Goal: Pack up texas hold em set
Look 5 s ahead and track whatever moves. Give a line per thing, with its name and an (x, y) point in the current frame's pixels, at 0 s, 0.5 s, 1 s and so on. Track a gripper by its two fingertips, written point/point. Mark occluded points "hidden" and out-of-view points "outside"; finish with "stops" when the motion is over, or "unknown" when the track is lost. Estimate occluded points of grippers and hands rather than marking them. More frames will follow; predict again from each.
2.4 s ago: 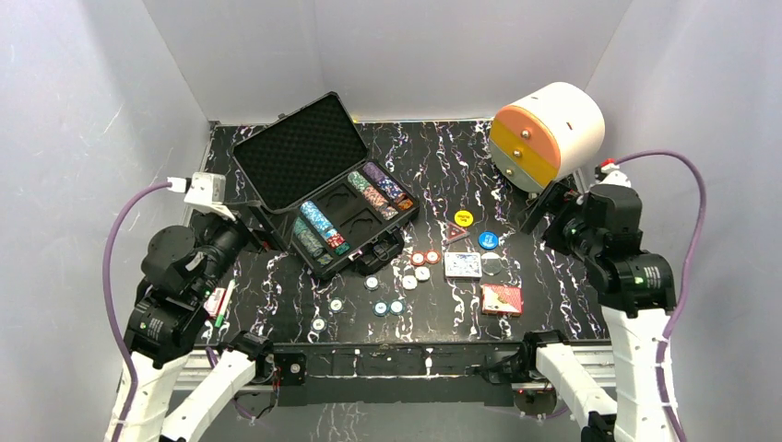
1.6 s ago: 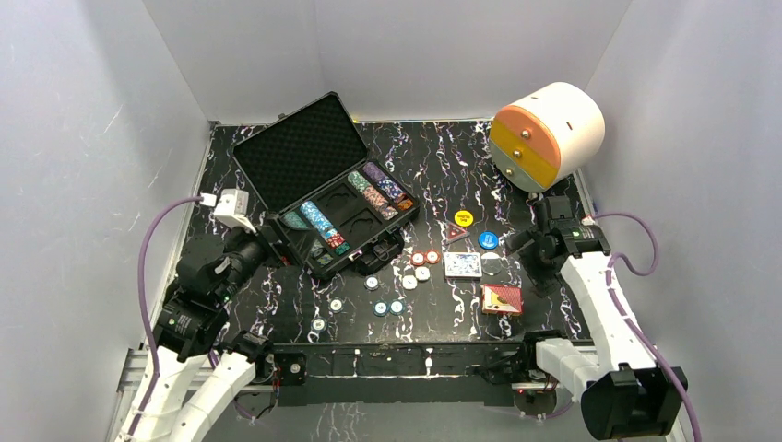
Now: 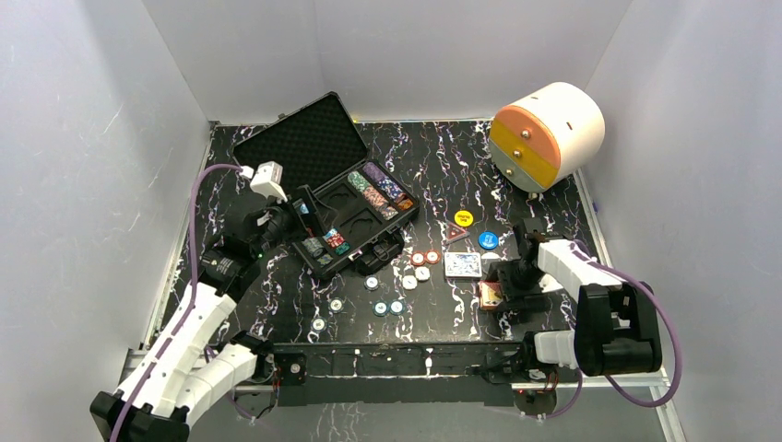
red card deck: (499, 297) (497, 265) (475, 246) (459, 240) (453, 238) (430, 227) (377, 207) (327, 188) (334, 193) stops
robot's left gripper: (308, 216)/(337, 212) (341, 227)/(364, 221) (405, 250)/(424, 246) (428, 246)/(445, 247) (433, 247)/(445, 247) (443, 244)/(446, 244) (421, 233)/(425, 232) (333, 191)/(337, 188) (331, 200)/(335, 197) (338, 197)/(342, 195) (328, 195)/(345, 183)
robot's right gripper: (488, 285)/(496, 311) (491, 260)/(504, 286) (455, 233)/(468, 259) (441, 228)/(450, 256) (437, 228)/(447, 256) (438, 225)/(447, 253) (439, 208)/(460, 236) (437, 188)/(460, 207) (435, 196)/(457, 215) stops

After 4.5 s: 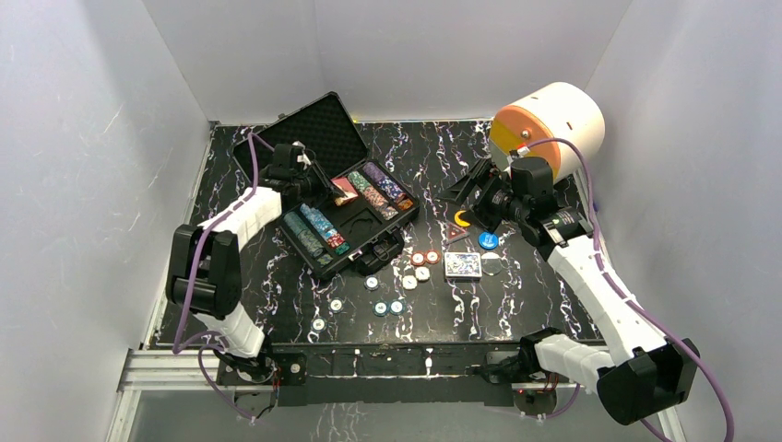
robot's left gripper: (340, 197)/(343, 195) (320, 192)/(339, 180) (314, 199)/(329, 190) (315, 206)/(332, 196) (325, 206)/(331, 202) (326, 206)/(331, 203) (323, 202)/(334, 196) (321, 202)/(331, 198) (327, 193)/(332, 190) (333, 200)/(338, 198) (326, 197)/(340, 191)
robot's right gripper: (439, 194)/(460, 213) (441, 193)/(462, 213) (443, 192)/(463, 211) (444, 195)/(464, 215) (445, 195)/(465, 216) (446, 198)/(466, 219) (446, 199)/(466, 219) (443, 205)/(465, 224) (444, 206)/(465, 225) (446, 219)/(474, 237) (448, 238)/(480, 248)

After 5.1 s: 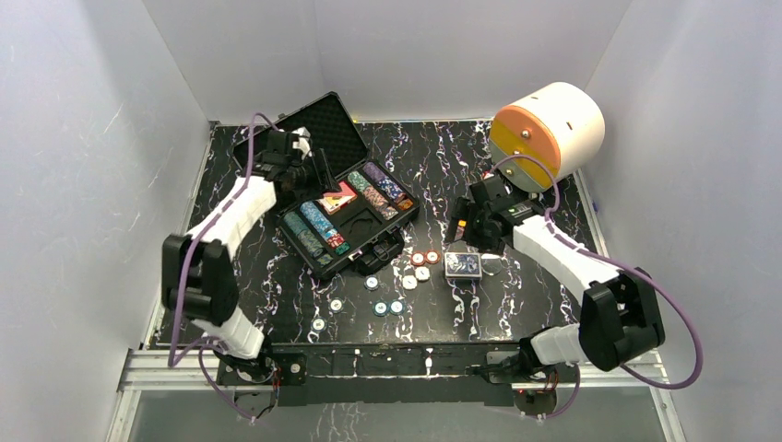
blue card deck: (462, 265) (462, 265) (462, 265) (462, 265) (460, 265) (456, 266) (448, 263) (435, 256) (427, 251) (422, 247) (403, 234)
robot's left gripper: (325, 195)/(340, 190) (300, 201)/(329, 193) (302, 214)/(331, 205) (303, 214)/(332, 204) (304, 214)/(332, 204) (307, 215)/(335, 206) (344, 235)/(368, 226) (386, 260)/(407, 255) (407, 257)/(414, 255) (412, 254)/(414, 253) (368, 226)/(371, 225)
robot's right gripper: (447, 239)/(479, 249) (448, 236)/(479, 242) (449, 240)/(482, 245) (462, 247)/(491, 264) (463, 253)/(480, 282) (459, 256)/(470, 281) (450, 244)/(464, 269) (427, 240)/(441, 264) (421, 234)/(433, 260) (421, 228)/(438, 258) (433, 209)/(456, 233)

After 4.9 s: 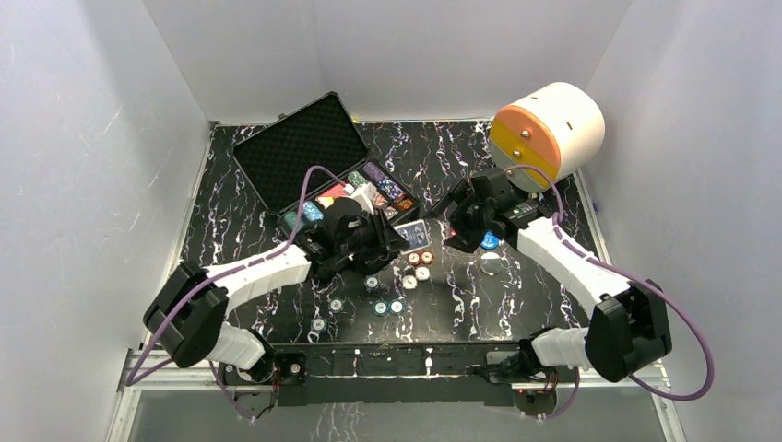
blue card deck: (412, 236) (366, 225) (357, 223) stops
robot's left gripper: (405, 244)/(408, 244) (353, 229)/(356, 227) (361, 230)/(363, 227) (352, 230)/(367, 220) (336, 228)/(356, 219) (343, 229)/(350, 226) (347, 229)/(349, 228) (348, 232)/(350, 231) (348, 218)/(353, 217) (357, 215)/(360, 214) (359, 215)/(365, 213)
robot's right gripper: (425, 215)/(446, 240) (433, 214)/(455, 236) (430, 217)/(452, 239) (430, 217)/(452, 239) (430, 217)/(452, 239) (431, 220)/(453, 241) (434, 219)/(454, 239) (434, 218)/(454, 239) (434, 218)/(454, 239) (437, 220)/(458, 239) (440, 236)/(469, 248)

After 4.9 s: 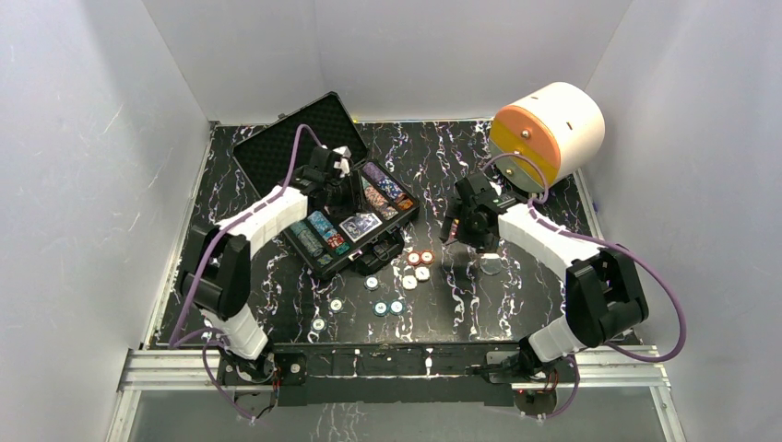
clear round dealer button: (491, 263) (491, 263) (491, 263) (476, 257) (400, 232) (366, 223) (359, 223) stops
robot's left gripper: (358, 213)/(370, 210) (338, 204)/(363, 199) (337, 209)/(362, 203) (324, 199)/(351, 193) (281, 179)/(313, 170) (275, 187)/(309, 176) (275, 188)/(309, 177) (278, 190)/(312, 179) (287, 192)/(321, 182) stops
robot's right gripper: (445, 239)/(477, 249) (482, 251)/(514, 266) (482, 253)/(505, 265) (461, 245)/(482, 253) (378, 217)/(400, 221) (355, 215)/(376, 218) (348, 213)/(375, 216) (361, 205)/(390, 209) (445, 223)/(478, 233) (446, 237)/(477, 241) (446, 229)/(474, 230)

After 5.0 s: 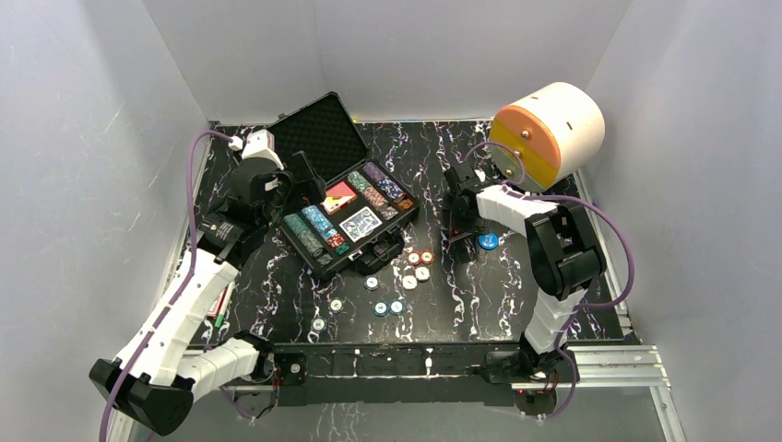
red triangular all-in marker: (458, 233) (458, 233) (450, 232) (382, 204) (346, 195) (336, 197) stops
robot's left gripper: (289, 192)/(323, 182) (288, 192)/(322, 182) (283, 191)/(318, 181) (246, 174)/(284, 160) (246, 178)/(284, 163) (247, 178)/(285, 164) (247, 179)/(286, 164) (251, 180)/(289, 166) (266, 189)/(303, 176) stops
robot's right gripper: (448, 231)/(475, 233) (448, 229)/(472, 229) (444, 227)/(468, 228) (363, 177)/(387, 173) (338, 196)/(359, 187) (329, 194)/(349, 185) (325, 196)/(351, 184) (328, 177)/(356, 168) (371, 235)/(385, 229) (371, 244)/(379, 242) (367, 235)/(372, 234)

